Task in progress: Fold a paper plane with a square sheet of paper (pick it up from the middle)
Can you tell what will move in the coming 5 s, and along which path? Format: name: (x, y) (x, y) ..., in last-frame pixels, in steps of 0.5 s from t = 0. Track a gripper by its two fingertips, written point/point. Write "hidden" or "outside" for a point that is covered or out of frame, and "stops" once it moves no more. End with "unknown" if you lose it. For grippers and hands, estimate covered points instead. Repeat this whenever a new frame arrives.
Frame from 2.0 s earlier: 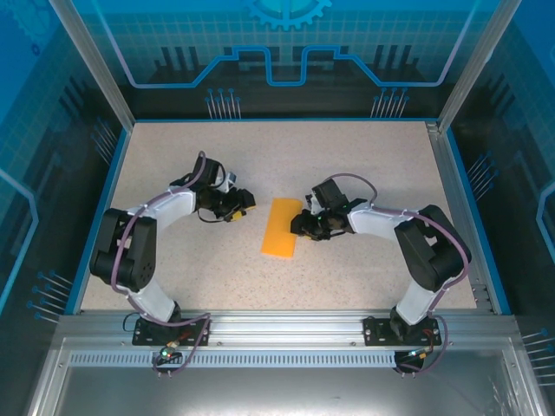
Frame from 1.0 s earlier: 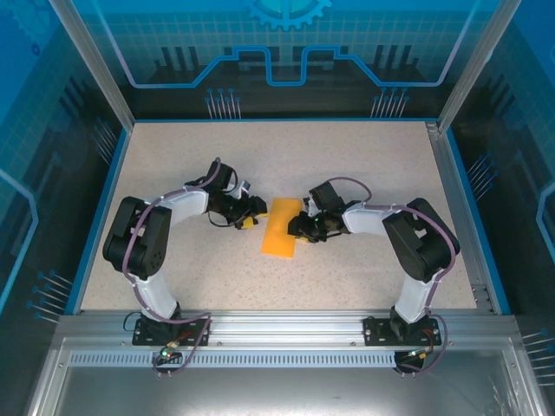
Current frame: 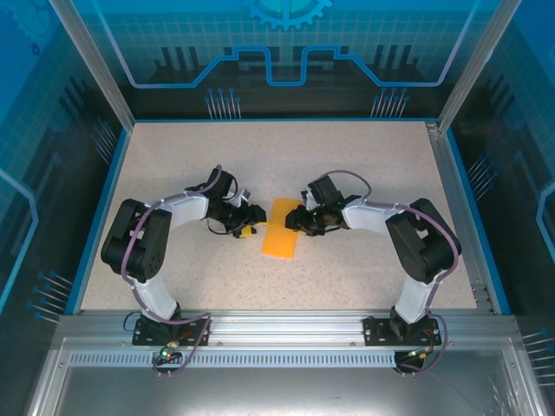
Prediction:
robot's left gripper: (256, 232)/(267, 224) (257, 233)/(268, 225) (257, 233)/(268, 226) (258, 235)/(270, 227) (256, 246)/(268, 237) (260, 249)/(271, 241) (265, 244)/(274, 238) (268, 237)/(276, 230) (272, 229)/(275, 226) stops
robot's right gripper: (287, 226)/(294, 229) (291, 234)/(299, 237) (287, 226)/(294, 229) (289, 230)/(295, 233) (289, 230)/(295, 233) (289, 230)/(295, 233) (289, 230)/(295, 233) (288, 230)/(295, 233) (284, 229)/(297, 229) (259, 250)/(276, 240) (266, 249)/(277, 241)

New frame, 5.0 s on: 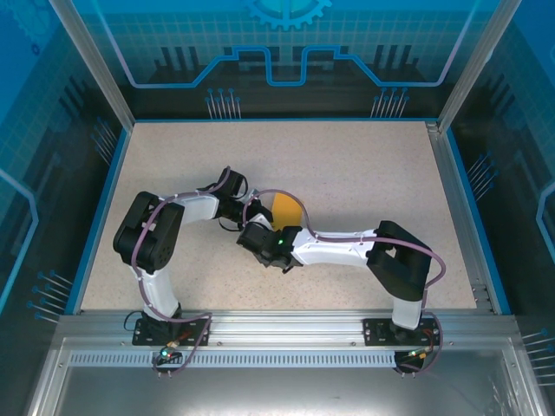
robot's left gripper: (273, 227)/(275, 225) (269, 230)/(277, 223) (253, 227)/(263, 220) (268, 250)/(272, 247) (264, 252)/(267, 251) (259, 249)/(262, 248) stops
robot's right gripper: (266, 249)/(276, 241) (274, 244)/(274, 244) (286, 237)/(286, 237) (289, 237)/(289, 237) (287, 237)/(287, 237) (282, 229)/(282, 229) (286, 234)/(286, 234) stops

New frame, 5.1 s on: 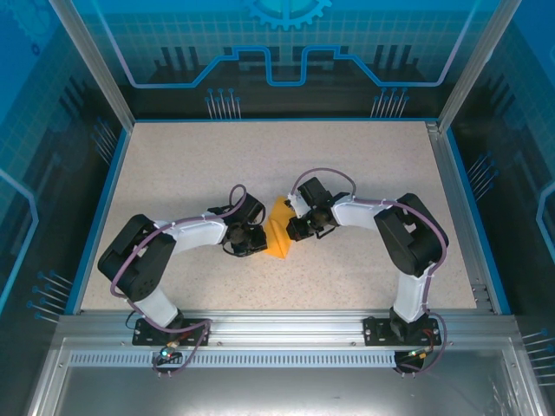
robot's left gripper: (259, 250)/(262, 249) (262, 244)/(265, 243) (280, 227)/(281, 227) (278, 230)/(279, 229) (276, 235)/(277, 234) stops
robot's right gripper: (290, 235)/(290, 235) (289, 235)/(289, 235) (290, 235)/(290, 235) (290, 235)/(290, 235) (290, 234)/(290, 234) (293, 229)/(300, 227) (281, 242)/(281, 242) (277, 248)/(277, 248) (277, 249)/(277, 249) (277, 248)/(277, 248) (280, 254)/(280, 254)

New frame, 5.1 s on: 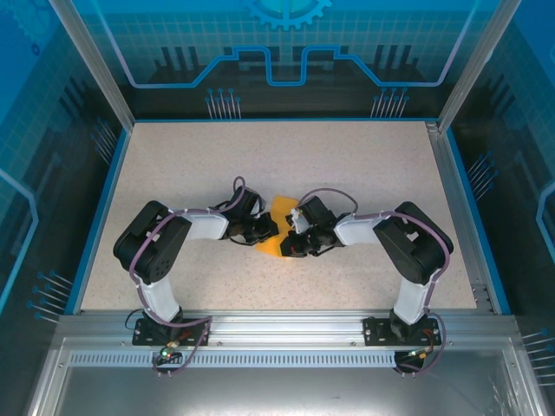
robot's left gripper: (276, 235)/(277, 234) (276, 235)/(277, 234) (276, 235)/(277, 234) (276, 234)/(277, 234) (273, 229)/(274, 229) (267, 220)/(268, 220) (257, 211)/(259, 210) (274, 222)/(276, 221) (273, 229)/(274, 228) stops

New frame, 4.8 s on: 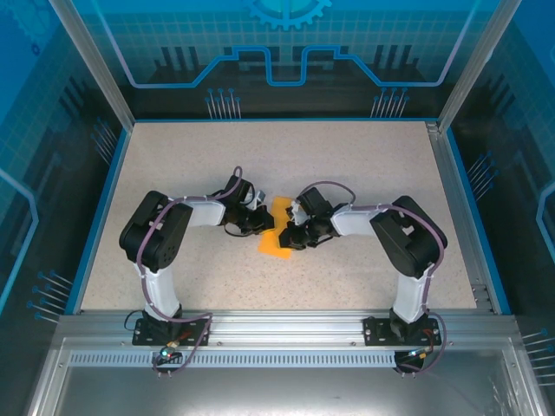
orange sheet of paper: (281, 227) (281, 227) (281, 227) (281, 227) (281, 227) (282, 227) (281, 227) (282, 224) (297, 209) (334, 203) (319, 220)
robot's left gripper: (273, 229)/(274, 229) (273, 229)/(274, 229) (273, 229)/(274, 229) (273, 229)/(274, 229) (273, 229)/(275, 228) (273, 229)/(275, 228) (272, 229)/(274, 228) (271, 219)/(275, 217) (244, 210)/(251, 206) (225, 212)/(235, 207) (216, 211)/(227, 205)
robot's right gripper: (280, 247)/(281, 247) (283, 253)/(285, 253) (286, 256)/(287, 256) (286, 257)/(288, 257) (289, 239)/(298, 241) (289, 236)/(297, 239) (285, 231)/(292, 234) (286, 235)/(288, 236) (299, 212)/(299, 212) (338, 212)/(338, 212) (320, 230)/(321, 229)

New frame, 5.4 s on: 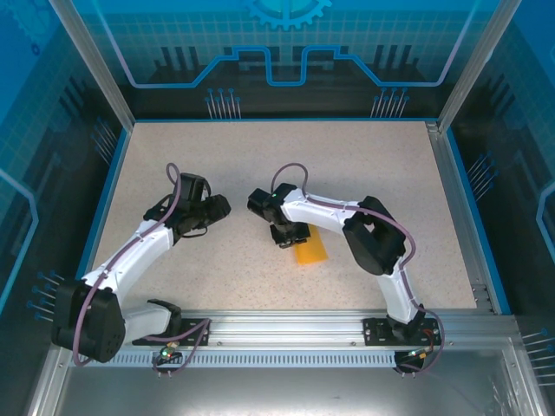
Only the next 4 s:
orange sheet of paper: (306, 233) (300, 237) (300, 237) (295, 234) stops
robot's left gripper: (212, 214)/(225, 207) (240, 220)/(252, 213) (270, 220)/(280, 215) (272, 219)/(282, 213) (279, 214)/(287, 210) (273, 215)/(281, 211) (274, 211)/(283, 207) (280, 219)/(288, 215) (280, 219)/(287, 215)
robot's right gripper: (293, 244)/(300, 242) (299, 234)/(306, 236) (297, 254)/(300, 255) (284, 251)/(288, 252) (302, 237)/(311, 241) (303, 251)/(315, 255) stops

